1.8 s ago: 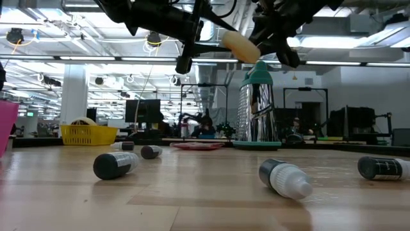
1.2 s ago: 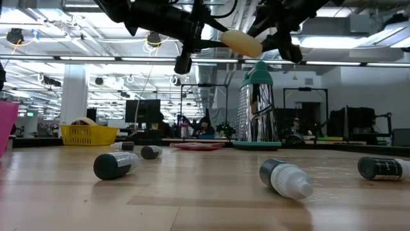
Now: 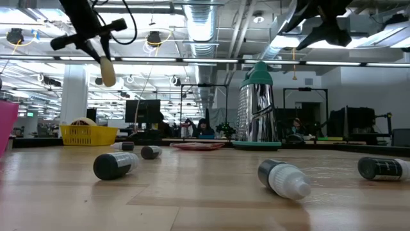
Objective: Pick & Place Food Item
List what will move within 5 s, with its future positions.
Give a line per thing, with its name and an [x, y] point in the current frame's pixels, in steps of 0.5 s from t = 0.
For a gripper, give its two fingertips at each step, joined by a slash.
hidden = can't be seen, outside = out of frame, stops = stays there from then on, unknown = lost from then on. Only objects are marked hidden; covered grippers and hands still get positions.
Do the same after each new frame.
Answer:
tan toy donut: [108, 71] [104, 97] [103, 109] [104, 112] [103, 115] [101, 116] [102, 119] [102, 123] stops
robot's left gripper: [105, 66]/[111, 64] [104, 93]/[109, 91] [100, 103]/[104, 99] [99, 109]/[103, 106] [101, 110]/[106, 106] [98, 112]/[104, 106] [98, 112]/[107, 106] [97, 101]/[109, 96] [128, 83]/[134, 78] [140, 95]/[140, 95] [124, 109]/[124, 109]
robot's right gripper: [285, 29]/[295, 44] [284, 28]/[296, 43] [286, 24]/[297, 41] [285, 24]/[297, 40] [283, 19]/[294, 37] [283, 14]/[294, 32] [285, 9]/[296, 28] [282, 4]/[293, 24] stops

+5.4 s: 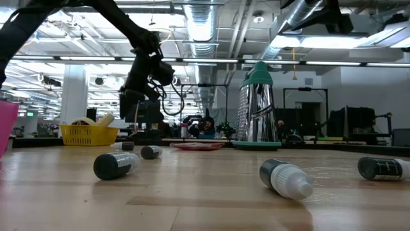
robot's left gripper: [121, 117]/[121, 117] [110, 112]/[110, 112] [114, 108]/[114, 108] [122, 124]/[122, 124] [106, 113]/[106, 113] [110, 106]/[110, 106] [124, 124]/[124, 124] [113, 118]/[113, 118] [109, 109]/[109, 109] [119, 120]/[119, 120] [102, 115]/[102, 115]

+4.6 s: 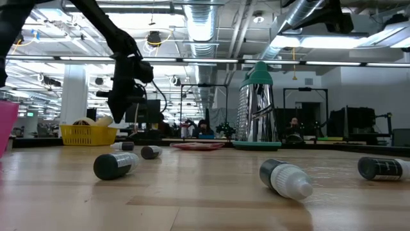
robot's left gripper: [117, 122]/[117, 122] [101, 111]/[101, 111] [110, 108]/[110, 108] [121, 107]/[129, 109] [116, 118]/[121, 120] [100, 113]/[106, 115] [91, 105]/[100, 105] [103, 109]/[115, 110] [101, 117]/[112, 120] [108, 116]/[108, 116] [115, 96]/[115, 96]

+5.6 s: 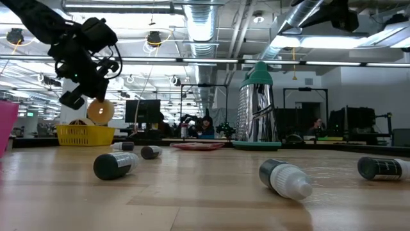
tan toy donut: [101, 111] [100, 116] [99, 121] [99, 121] [99, 121] [99, 121] [97, 121] [93, 122] stops
robot's left gripper: [103, 100]/[103, 100] [99, 102]/[102, 99] [114, 93]/[121, 86] [134, 75]/[134, 75] [121, 100]/[121, 100] [117, 113]/[117, 113] [104, 115]/[104, 115] [95, 102]/[95, 102] [136, 62]/[136, 61] [144, 107]/[147, 104] [145, 105]/[145, 103]
robot's right gripper: [291, 0]/[299, 20] [293, 1]/[300, 19] [293, 1]/[300, 18] [293, 2]/[300, 19] [296, 5]/[304, 21] [298, 8]/[306, 23] [299, 6]/[307, 22] outside/[309, 14] outside/[311, 9] outside/[316, 4] outside/[315, 6]

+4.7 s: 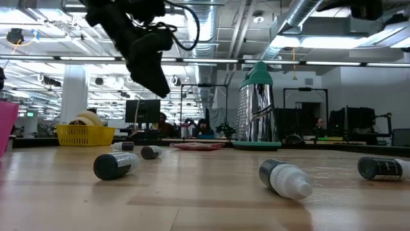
small dark bottle with white cap: [123, 146] [123, 146] [123, 146] [123, 146] [123, 146] [124, 146] [193, 71] [233, 12] hidden hidden hidden
robot's left gripper: [165, 97]/[168, 94] [137, 109]/[135, 107] [128, 131]/[124, 132] [131, 133]/[127, 134] [126, 141]/[123, 144] [122, 152]/[121, 152] [192, 89]/[194, 83] [232, 7]/[232, 0] outside outside outside
robot's right gripper: outside/[317, 3] outside/[315, 8] outside/[311, 12] outside/[311, 12] outside/[311, 12] outside/[312, 12] outside outside outside outside outside

